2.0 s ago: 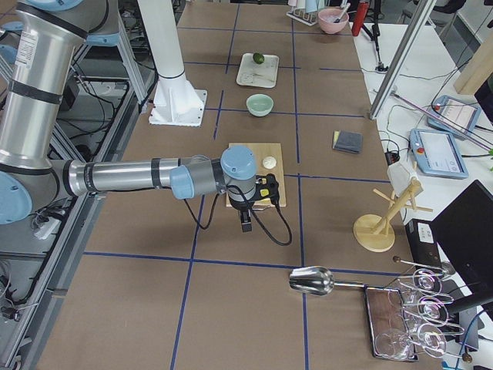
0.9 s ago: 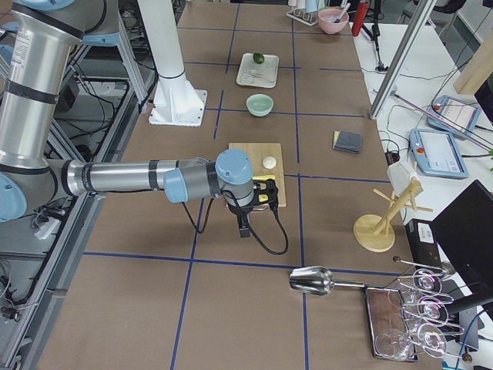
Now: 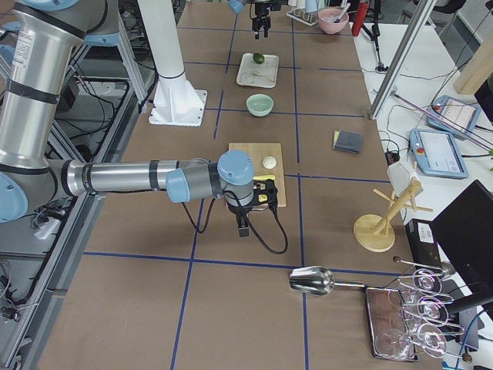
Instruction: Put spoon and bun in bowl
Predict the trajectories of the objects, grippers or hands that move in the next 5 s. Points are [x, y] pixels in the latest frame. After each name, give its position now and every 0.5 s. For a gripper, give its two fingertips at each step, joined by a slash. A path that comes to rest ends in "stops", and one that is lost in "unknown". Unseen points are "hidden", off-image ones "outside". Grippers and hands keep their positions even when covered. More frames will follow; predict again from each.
white spoon: [259, 75] [259, 75] [259, 75] [259, 75] [259, 75] [258, 75] [258, 77] [259, 84] [259, 91] [261, 97] [263, 100]
robot's left gripper: [265, 40]/[257, 41] [259, 63]/[250, 67] [269, 67]/[261, 74] [272, 73]/[264, 80] [269, 77]/[263, 82] [266, 79]/[263, 82] [265, 79]/[264, 80] [263, 87]/[263, 87] [263, 97]/[263, 97] [268, 99]/[268, 99] [270, 94]/[269, 99]

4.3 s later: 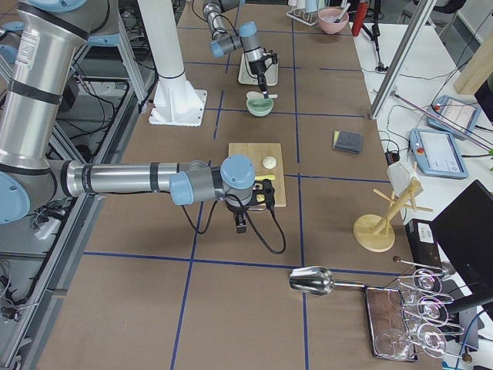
white spoon: [260, 96] [262, 99] [264, 102] stops
white bun: [269, 163] [269, 163] [269, 163] [269, 163] [269, 163] [269, 163] [270, 163] [271, 159] [271, 154] [270, 145] [261, 114]
robot's left gripper: [266, 99]/[266, 99] [270, 97]/[269, 100] [273, 85]/[270, 91] [275, 59]/[271, 66] [275, 56]/[272, 63] [275, 56]/[272, 63] [275, 56]/[271, 63] [274, 57]/[271, 64] [273, 58]/[271, 64] [274, 57]/[271, 63] [271, 48]/[267, 54]
robot's right gripper: [237, 202]/[240, 227] [236, 202]/[239, 227] [241, 187]/[244, 210] [251, 157]/[251, 175] [260, 152]/[260, 169] [265, 154]/[266, 170] [268, 156]/[269, 171] [269, 156]/[269, 170] [269, 158]/[270, 166] [270, 147]/[270, 149] [261, 115]/[261, 116]

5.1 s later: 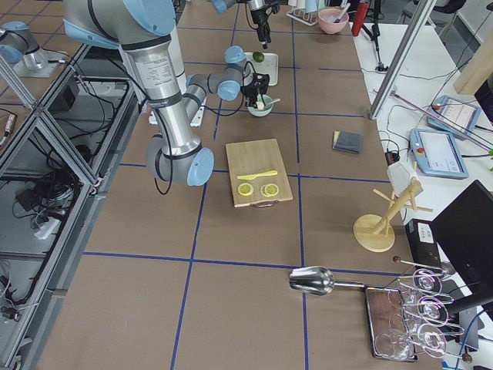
robot's left gripper: [269, 45]/[266, 51] [269, 43]/[265, 48] [269, 43]/[265, 49] [269, 45]/[266, 51] [268, 43]/[264, 51] [270, 32]/[263, 40] [275, 9]/[265, 15] outside/[267, 3] outside/[268, 2] outside/[264, 2] outside/[271, 1]
robot's right gripper: [257, 107]/[257, 109] [255, 98]/[254, 101] [258, 94]/[255, 101] [258, 95]/[255, 103] [261, 96]/[257, 105] [258, 109]/[255, 121] [264, 131]/[263, 147] [258, 169]/[261, 191] [239, 204]/[244, 228] [238, 208]/[243, 233] [240, 208]/[246, 233]

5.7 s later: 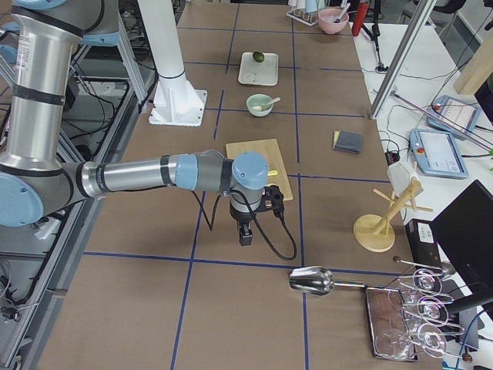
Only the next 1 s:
robot's right gripper: [238, 214]/[243, 240] [237, 220]/[241, 246] [241, 225]/[244, 251]

